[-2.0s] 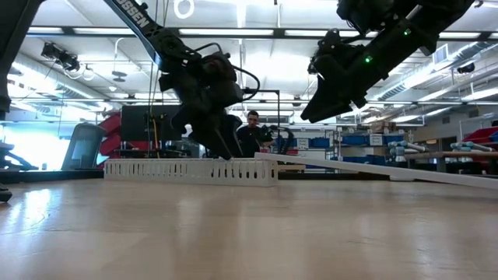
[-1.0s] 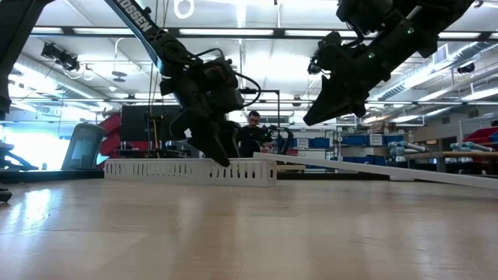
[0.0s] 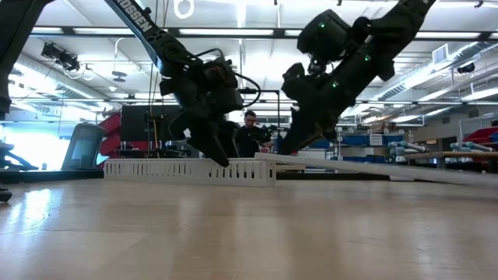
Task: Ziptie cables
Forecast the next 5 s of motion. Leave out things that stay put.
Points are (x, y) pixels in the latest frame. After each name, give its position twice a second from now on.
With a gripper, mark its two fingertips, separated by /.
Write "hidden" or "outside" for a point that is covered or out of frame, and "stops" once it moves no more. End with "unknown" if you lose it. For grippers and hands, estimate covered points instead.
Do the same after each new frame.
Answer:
robot's left gripper: (239, 165)/(226, 166) (239, 165)/(227, 166) (241, 165)/(227, 166) (241, 165)/(228, 167) (240, 165)/(227, 168) (240, 165)/(227, 167) (241, 165)/(228, 168) (246, 163)/(232, 169) (254, 158)/(240, 162) (260, 164)/(247, 168) (264, 165)/(253, 168)
robot's right gripper: (279, 152)/(279, 152) (271, 155)/(271, 155) (268, 153)/(268, 153) (277, 141)/(277, 141) (293, 156)/(293, 156) (283, 153)/(283, 153) (272, 139)/(272, 139) (272, 139)/(272, 139) (276, 142)/(276, 142) (276, 141)/(276, 141) (284, 150)/(284, 150)

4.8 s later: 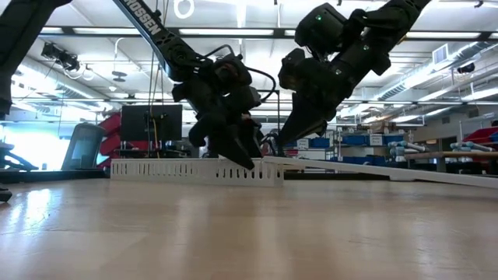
white slotted cable duct: (198, 171) (199, 172) (201, 172) (201, 172) (201, 172) (197, 171) (189, 170) stops
long white duct cover: (391, 172) (395, 180) (398, 188) (398, 178) (400, 179) (413, 182) (416, 198) stops
robot's left gripper: (264, 164)/(252, 167) (263, 165)/(254, 168) (264, 165)/(255, 167) (264, 165)/(254, 168) (264, 165)/(255, 168) (266, 163)/(261, 168) (259, 164)/(256, 170) (260, 163)/(258, 169) (264, 156)/(262, 166) (277, 141)/(273, 143) (287, 139)/(281, 138)
robot's right gripper: (277, 142)/(277, 142) (285, 151)/(285, 151) (274, 157)/(274, 157) (279, 153)/(279, 153) (287, 146)/(287, 146) (365, 162)/(368, 163) (352, 163)/(359, 165) (346, 184)/(355, 187) (350, 178)/(359, 182) (356, 174)/(365, 179) (375, 160)/(385, 165)

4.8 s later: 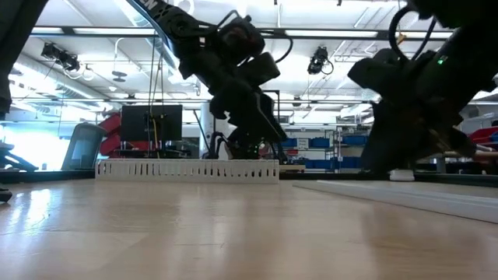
long white duct cover: (412, 198) (412, 198) (412, 198) (412, 198) (410, 199) (403, 178) (395, 152) (392, 146) (386, 144) (374, 141) (373, 141)
robot's left gripper: (285, 139)/(278, 141) (282, 135)/(279, 130) (242, 91)/(232, 71) (231, 99)/(219, 81) (231, 101)/(218, 83) (232, 98)/(218, 80) (233, 98)/(222, 87) (233, 101)/(224, 92) (228, 126)/(218, 122) (259, 154)/(254, 154) (276, 143)/(276, 142)
robot's right gripper: (361, 167)/(371, 172) (399, 152)/(408, 158) (393, 163)/(404, 172) (360, 171)/(373, 173) (353, 202)/(365, 201) (350, 189)/(351, 189) (334, 139)/(334, 139) (330, 131)/(330, 131) (323, 128)/(323, 128) (293, 116)/(293, 116) (291, 113)/(291, 113)

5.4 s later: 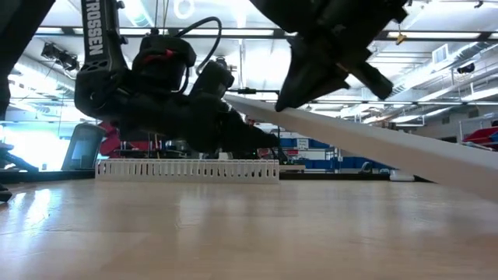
long white duct cover: (373, 142) (356, 128) (363, 144) (371, 159) (375, 168) (374, 171) (290, 185) (185, 203) (185, 203) (185, 203) (276, 204)
robot's left gripper: (279, 143)/(279, 143) (294, 128)/(294, 128) (297, 124)/(297, 124) (297, 128)/(297, 128) (290, 142)/(290, 142) (287, 155)/(287, 155) (286, 153)/(286, 153) (286, 151)/(286, 151) (248, 149)/(248, 149) (153, 194)/(153, 194) (208, 205)/(208, 205)
robot's right gripper: (280, 110)/(280, 110) (264, 90)/(264, 90) (267, 104)/(267, 104) (262, 98)/(273, 104) (310, 97)/(317, 100) (307, 142)/(307, 142) (305, 166)/(305, 166) (324, 138)/(324, 138) (350, 129)/(350, 129) (350, 126)/(350, 126) (385, 122)/(385, 122)

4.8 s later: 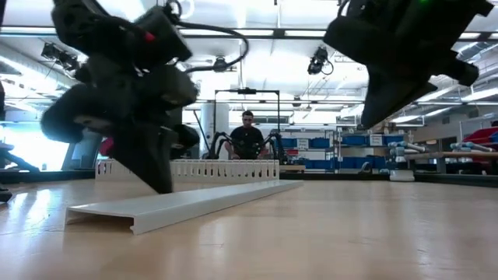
long white duct cover: (185, 203) (412, 206) (411, 201) (411, 201) (410, 199) (407, 189) stops
robot's left gripper: (163, 197)/(163, 197) (343, 149)/(343, 149) (363, 145)/(363, 145) (292, 153)/(292, 153) (379, 206)/(379, 206) (400, 182)/(400, 182) (287, 93)/(287, 93) (226, 115)/(225, 115) (224, 122)/(222, 122) (232, 118)/(232, 120) (233, 117)/(234, 119)
robot's right gripper: (366, 125)/(366, 125) (431, 111)/(431, 111) (456, 110)/(456, 110) (455, 110)/(455, 110) (455, 110)/(455, 110) (457, 103)/(457, 103) (412, 112)/(414, 111) (372, 127)/(385, 119) (327, 141)/(338, 136) (345, 144)/(352, 147) (336, 148)/(347, 155)

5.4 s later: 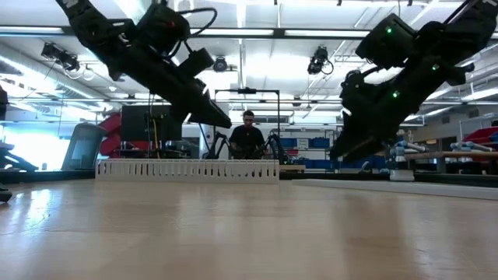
robot's left gripper: (230, 121)/(231, 125) (236, 135)/(235, 137) (253, 121)/(258, 122) (256, 119)/(263, 119) (259, 119)/(264, 118) (248, 132)/(247, 130) (259, 153)/(258, 153) (254, 160)/(253, 159) (255, 165)/(254, 165) stops
robot's right gripper: (330, 157)/(342, 161) (327, 151)/(347, 160) (330, 155)/(345, 160) (329, 153)/(345, 161) (331, 155)/(345, 160) (330, 156)/(344, 157) (330, 156)/(344, 157) (330, 156)/(344, 157) (328, 154)/(342, 156) (332, 162)/(344, 159) (324, 191)/(341, 181)

